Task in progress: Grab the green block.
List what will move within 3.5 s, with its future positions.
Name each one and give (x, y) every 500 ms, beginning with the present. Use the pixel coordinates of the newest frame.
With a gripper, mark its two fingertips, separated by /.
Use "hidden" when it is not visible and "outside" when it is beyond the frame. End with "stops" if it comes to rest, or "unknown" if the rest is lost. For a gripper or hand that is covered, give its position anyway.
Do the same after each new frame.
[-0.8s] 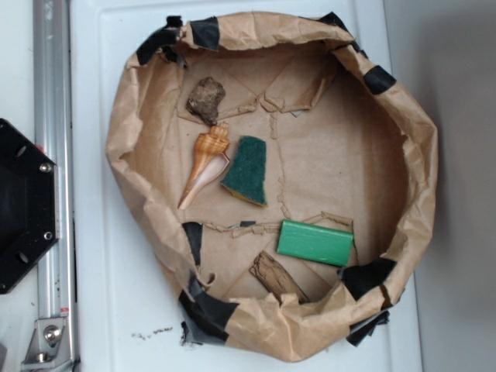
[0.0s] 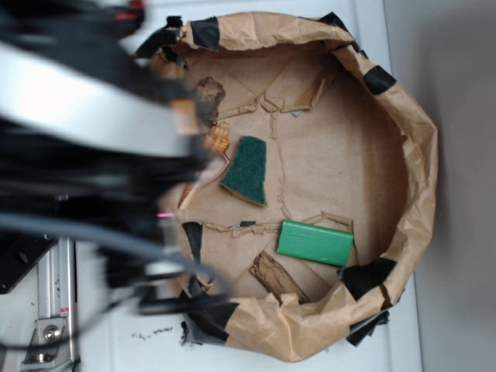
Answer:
green block: (315, 243) (315, 243) (315, 243) (315, 243) hidden hidden (267, 217) (276, 181)
brown wood piece: (278, 280) (278, 280) (278, 280) (278, 280) hidden hidden (265, 274) (265, 274)
black robot gripper: (188, 118)/(171, 229) (224, 126)/(208, 231) (260, 133)/(245, 234) (291, 157)/(277, 248) (305, 196)/(293, 268) (312, 215)/(302, 263) (296, 205)/(286, 248) (306, 160)/(295, 213)

